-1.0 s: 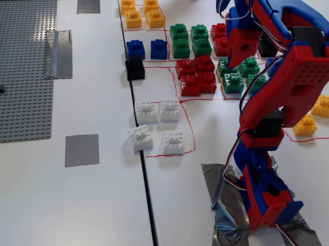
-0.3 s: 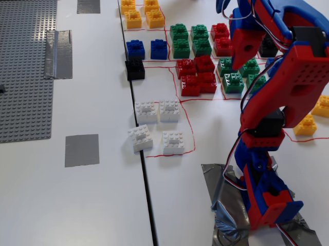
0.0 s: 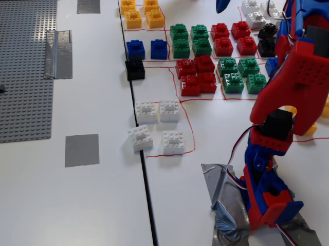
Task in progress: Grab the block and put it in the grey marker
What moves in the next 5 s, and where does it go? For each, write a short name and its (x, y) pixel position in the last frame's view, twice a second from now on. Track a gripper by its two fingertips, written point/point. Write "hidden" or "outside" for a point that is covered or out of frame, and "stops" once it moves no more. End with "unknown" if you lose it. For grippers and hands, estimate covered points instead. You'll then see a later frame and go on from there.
blue block: hidden hidden (284, 85) (284, 85) (284, 85) (284, 85) (284, 85) (284, 85) (283, 84) (283, 84) (285, 73)
red and blue gripper: (280, 72)/(279, 66) (287, 77)/(285, 67) (293, 81)/(290, 69) (295, 83)/(291, 68) (293, 86)/(290, 70) (289, 88)/(287, 73) (286, 89)/(284, 76) (286, 89)/(284, 77) (285, 88)/(283, 78) (283, 87)/(282, 79) (285, 76)/(284, 68)

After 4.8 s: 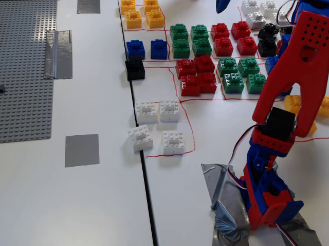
blue block: (282, 84) (287, 61) (241, 42) (160, 42) (118, 101) (95, 126) (83, 145) (84, 145) stops
red and blue gripper: (283, 86)/(282, 79) (288, 63)/(287, 56) (246, 47)/(240, 36) (170, 52)/(157, 35) (127, 111)/(116, 93) (98, 136)/(93, 121) (85, 152)/(80, 139) (89, 145)/(84, 134) (103, 124)/(98, 118) (143, 80)/(141, 77) (205, 49)/(203, 46)

